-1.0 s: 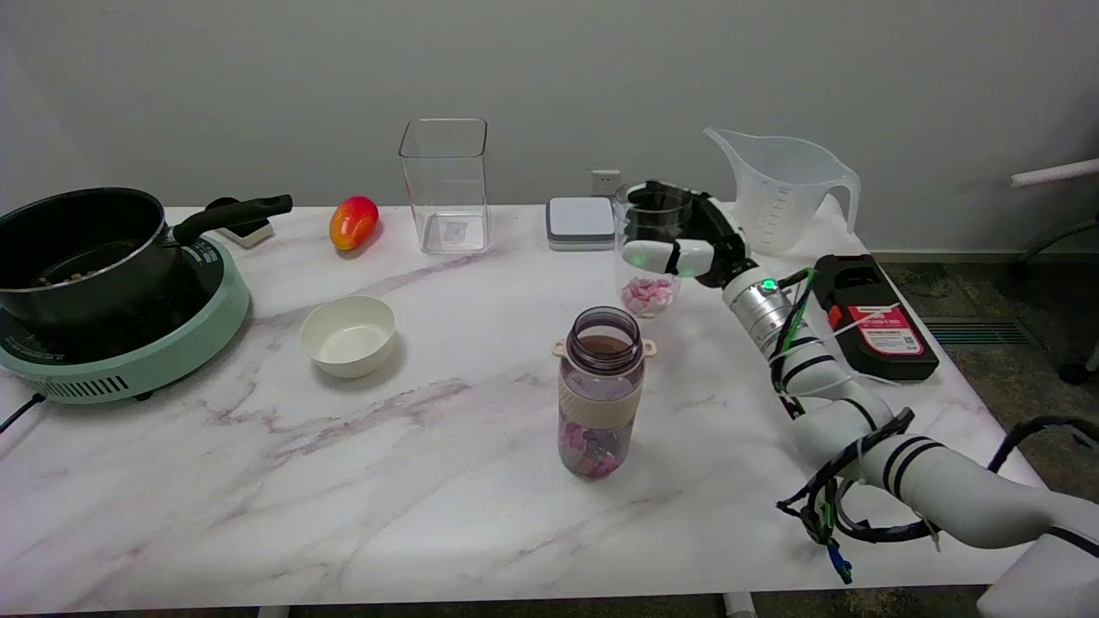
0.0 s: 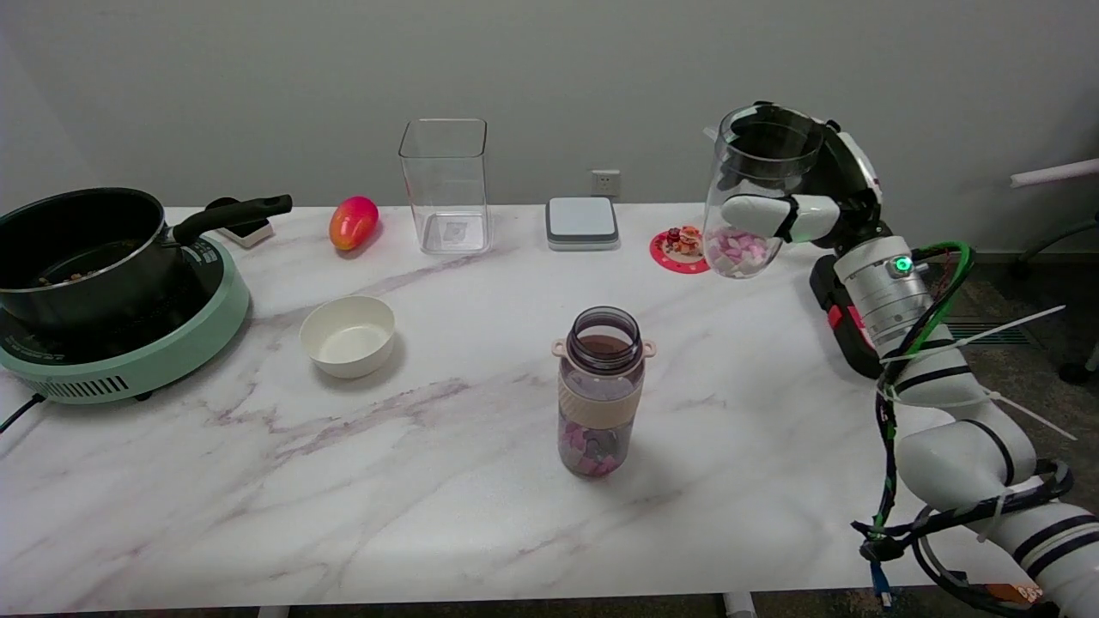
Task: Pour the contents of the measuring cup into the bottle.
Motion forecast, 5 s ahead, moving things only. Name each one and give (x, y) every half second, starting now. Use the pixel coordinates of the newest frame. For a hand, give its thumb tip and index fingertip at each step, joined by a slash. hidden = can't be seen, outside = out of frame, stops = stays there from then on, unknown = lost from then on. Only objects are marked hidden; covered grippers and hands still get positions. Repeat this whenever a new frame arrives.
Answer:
clear measuring cup: (756, 191) (735, 188) (714, 186) (694, 184) (700, 179) (706, 183) (711, 194) (708, 218) (699, 240) (690, 254) (685, 258)
small pink pieces: (740, 252) (729, 250) (717, 248) (706, 245) (723, 226) (740, 217) (752, 218) (752, 230) (745, 251) (731, 263) (726, 264)
five-fingered robot hand: (723, 211)/(730, 130) (701, 223)/(710, 147) (679, 235)/(690, 164) (658, 247)/(670, 180) (661, 259)/(679, 177) (666, 265)/(695, 168) (673, 275)/(706, 166) (673, 297)/(704, 184) (671, 316)/(702, 199) (668, 328)/(690, 213) (666, 330)/(685, 215)

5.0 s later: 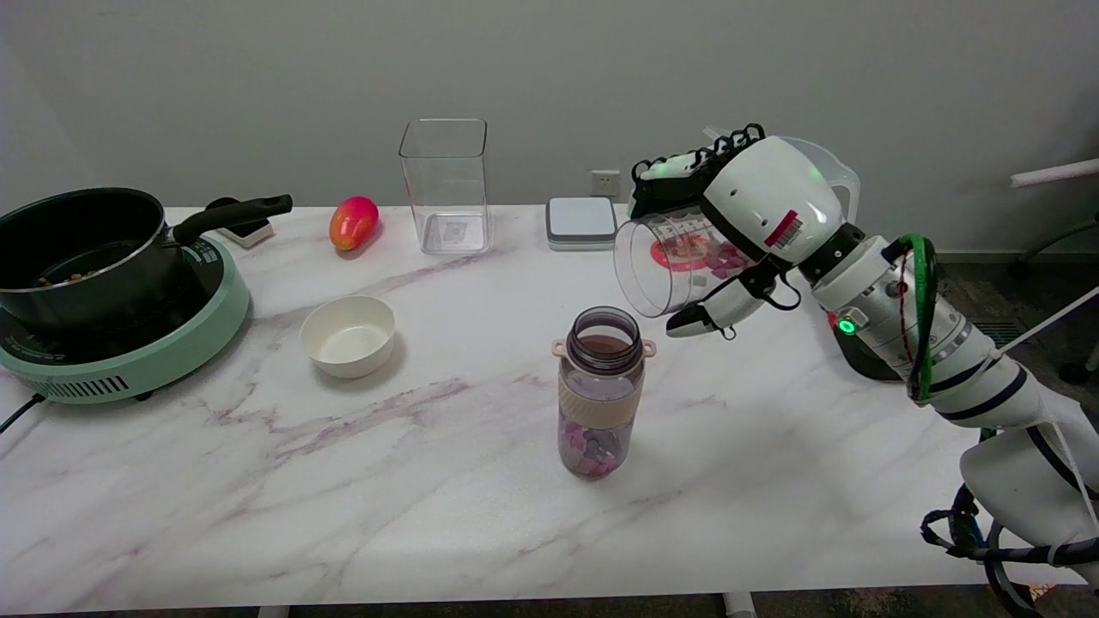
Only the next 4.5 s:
clear measuring cup: (685, 258) (678, 261) (671, 245) (667, 243) (662, 241) (658, 243) (658, 244) (657, 246) (654, 249) (651, 252)
small pink pieces: (726, 264) (713, 264) (695, 251) (678, 257) (660, 263) (657, 267) (660, 268) (645, 309) (619, 377) (592, 445)
five-fingered robot hand: (666, 330)/(685, 215) (665, 330)/(675, 218) (659, 312)/(663, 206) (658, 308)/(653, 203) (656, 303)/(644, 200) (653, 306)/(639, 204) (652, 307)/(638, 206) (653, 309)/(637, 209) (655, 311)/(634, 214) (656, 314)/(630, 220)

